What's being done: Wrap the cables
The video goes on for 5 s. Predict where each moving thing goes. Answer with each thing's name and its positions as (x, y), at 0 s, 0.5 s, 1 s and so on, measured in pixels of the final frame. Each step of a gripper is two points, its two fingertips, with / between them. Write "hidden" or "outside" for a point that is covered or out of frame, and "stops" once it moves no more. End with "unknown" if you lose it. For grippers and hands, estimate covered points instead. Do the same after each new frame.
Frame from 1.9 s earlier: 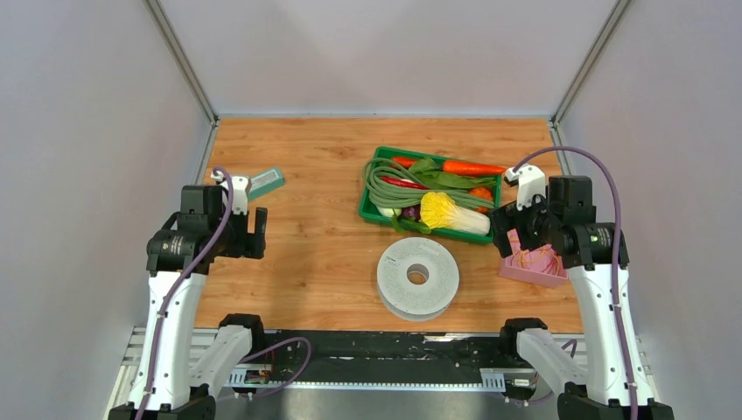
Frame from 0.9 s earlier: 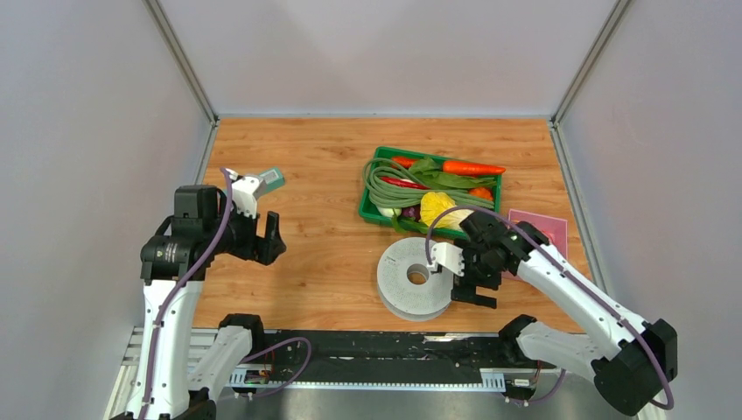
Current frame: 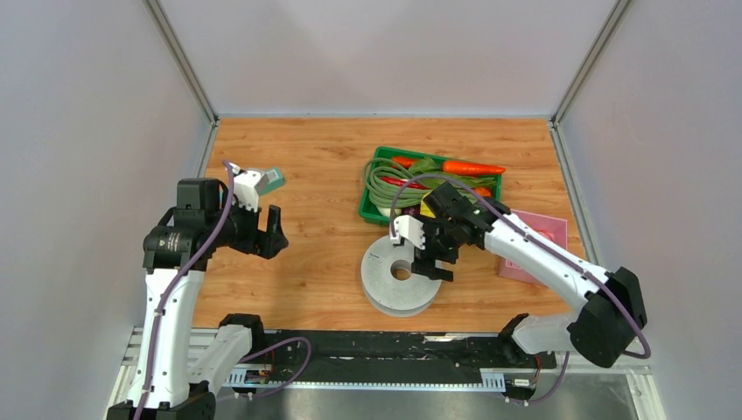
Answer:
thin pink cable: (534, 249) (534, 249) (534, 249) (534, 249) (534, 249) (538, 246) (553, 221) (571, 176) (559, 96) (502, 66) (456, 90)
robot's left gripper: (258, 232)/(287, 242) (267, 209)/(293, 222) (280, 205)/(304, 215) (283, 207)/(306, 215) (285, 207)/(307, 215) (283, 207)/(306, 215) (281, 207)/(305, 216) (281, 204)/(305, 213) (282, 202)/(305, 211) (293, 201)/(313, 212) (303, 167)/(318, 188)
robot's right gripper: (432, 278)/(432, 245) (497, 241)/(518, 218) (514, 248)/(526, 242) (514, 251)/(526, 244) (517, 254)/(522, 251) (531, 241)/(531, 241) (557, 188)/(557, 188) (591, 113)/(591, 113) (611, 6)/(611, 6) outside (469, 48)/(469, 48)

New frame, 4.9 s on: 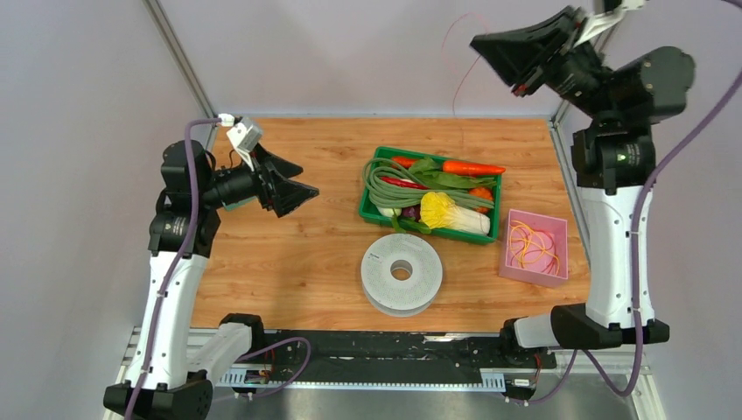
thin pink cable: (459, 77) (436, 178) (415, 221) (409, 229) (406, 228) (402, 226) (400, 226) (399, 227) (389, 228) (381, 226) (378, 224)
robot's left gripper: (304, 170)/(318, 190) (327, 163)/(334, 186) (372, 171)/(372, 190) (384, 180)/(385, 191) (366, 168)/(366, 168) (355, 167)/(355, 167) (356, 172)/(359, 183) (369, 186)/(372, 200) (367, 194)/(367, 194) (323, 169)/(323, 169) (324, 172)/(324, 172)
robot's right gripper: (477, 37)/(477, 37) (424, 135)/(424, 135) (405, 175)/(405, 175) (401, 180)/(401, 180) (401, 191)/(401, 191) (399, 190)/(399, 190) (396, 190)/(396, 190) (393, 195)/(393, 195) (392, 201)/(393, 191) (469, 220)/(489, 200) (492, 258)/(504, 237)

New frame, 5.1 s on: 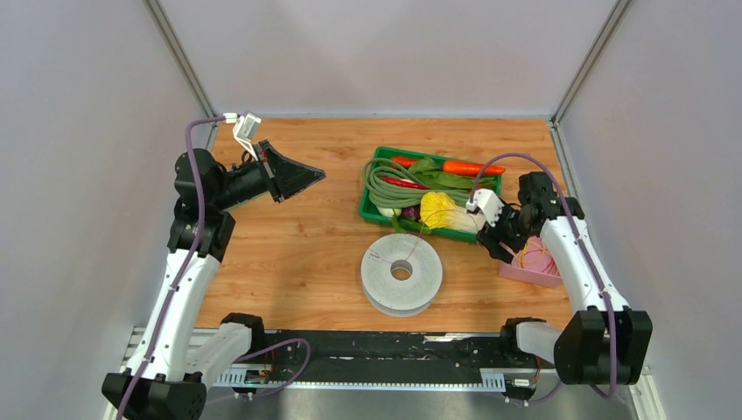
robot's left gripper: (324, 172)/(324, 172) (323, 173)/(323, 173) (317, 167)/(317, 167) (314, 174)/(314, 174) (337, 207)/(337, 207) (344, 227)/(344, 227) (347, 227)/(347, 227) (347, 224)/(347, 224) (349, 212)/(349, 212) (342, 205)/(342, 205) (342, 210)/(342, 210)
robot's right gripper: (491, 256)/(502, 234) (497, 249)/(498, 246) (525, 178)/(525, 178) (539, 169)/(546, 159) (466, 186)/(484, 152) (380, 232)/(383, 192) (363, 229)/(363, 228) (367, 231)/(367, 231) (365, 228)/(365, 228) (376, 249)/(379, 213) (357, 236)/(359, 201)

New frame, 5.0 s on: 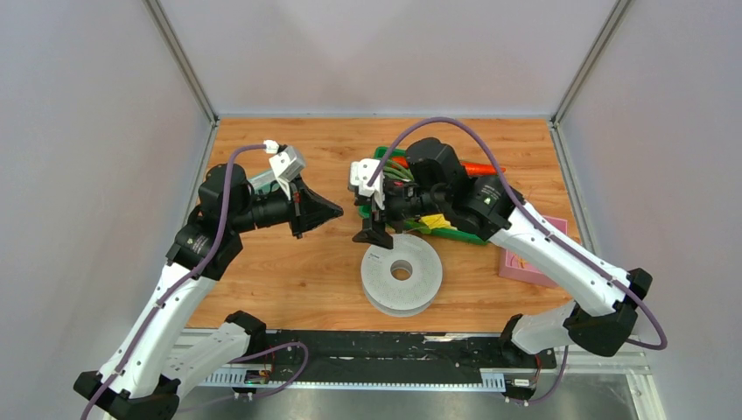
light grey spool: (401, 275) (401, 275) (401, 275) (401, 275) (401, 275) (401, 275) (401, 275) (399, 273) (391, 267) (362, 257) (361, 268)
thin pink cable: (376, 229) (376, 230) (376, 230) (376, 229) (377, 228) (383, 224) (417, 208) (444, 203) (439, 212) (424, 230) (407, 249)
robot's left gripper: (342, 210)/(342, 210) (342, 207)/(342, 207) (341, 208)/(341, 208) (342, 209)/(342, 209) (343, 209)/(343, 209) (342, 207)/(350, 217) (345, 258)/(356, 257) (367, 267)/(377, 264) (368, 259)/(368, 259) (346, 271)/(346, 271) (348, 278)/(348, 278)
robot's right gripper: (354, 238)/(356, 204) (352, 234)/(352, 223) (353, 232)/(354, 221) (355, 229)/(356, 217) (354, 226)/(355, 217) (359, 215)/(359, 215) (475, 135)/(475, 135) (501, 147)/(501, 147) (484, 163)/(484, 163) (440, 210)/(440, 210) (408, 253)/(408, 253)

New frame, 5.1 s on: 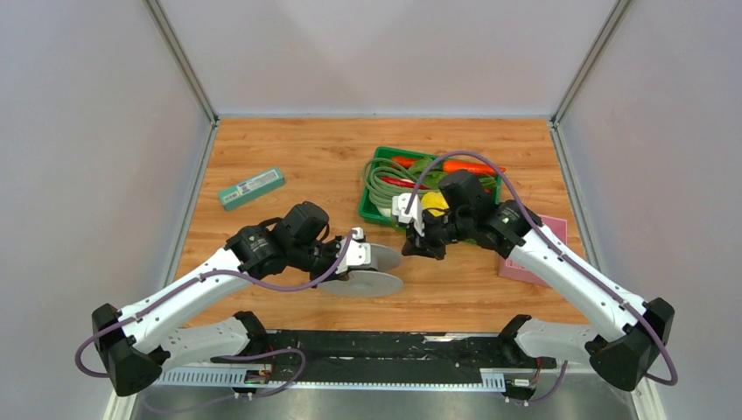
light grey spool: (361, 269) (360, 271) (354, 271) (349, 271) (349, 274) (349, 275) (347, 276) (342, 276) (335, 271) stops
thin pink cable: (405, 252) (386, 257) (377, 260) (368, 263) stops
robot's left gripper: (348, 278)/(348, 278) (352, 278)/(352, 283) (323, 236)/(330, 256) (342, 248)/(345, 266) (346, 254)/(348, 266) (347, 255)/(347, 261) (346, 256)/(346, 256) (341, 258)/(341, 258) (334, 253)/(334, 253) (329, 255)/(329, 255) (327, 254)/(327, 254)
robot's right gripper: (403, 253)/(403, 253) (375, 260)/(375, 260) (372, 260)/(372, 260) (365, 263)/(365, 263) (356, 265)/(356, 265) (351, 263)/(351, 263) (350, 262)/(350, 261) (369, 266)/(370, 259) (387, 269)/(392, 240) (389, 273)/(390, 250) (397, 258)/(397, 258)

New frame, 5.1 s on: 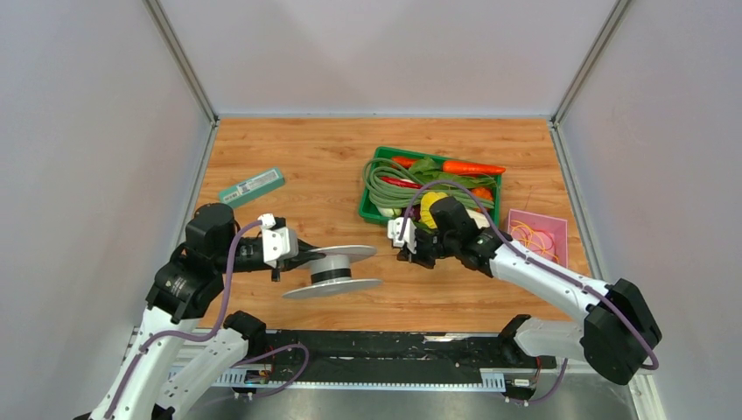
light grey spool: (330, 271) (331, 269) (327, 251) (317, 241) (308, 245) (297, 204) (285, 163) (294, 189) (316, 232) (321, 243) (318, 177)
thin pink cable: (364, 262) (367, 260) (363, 244) (349, 230) (338, 228) (334, 212) (328, 200) (331, 212) (344, 218) (375, 208) (357, 206)
robot's left gripper: (326, 254)/(326, 254) (324, 252)/(324, 252) (320, 227)/(320, 227) (285, 209)/(285, 209) (284, 217)/(284, 217) (270, 188)/(270, 188) (254, 142)/(254, 142) (273, 168)/(273, 168) (301, 210)/(301, 210) (307, 219)/(307, 219) (289, 154)/(289, 154)
robot's right gripper: (398, 258)/(398, 258) (402, 256)/(402, 256) (403, 254)/(410, 223) (418, 234)/(430, 196) (414, 233)/(420, 199) (418, 220)/(419, 219) (394, 255)/(394, 255) (366, 240)/(366, 240) (344, 184)/(344, 184) (387, 172)/(387, 172) (385, 234)/(385, 233)

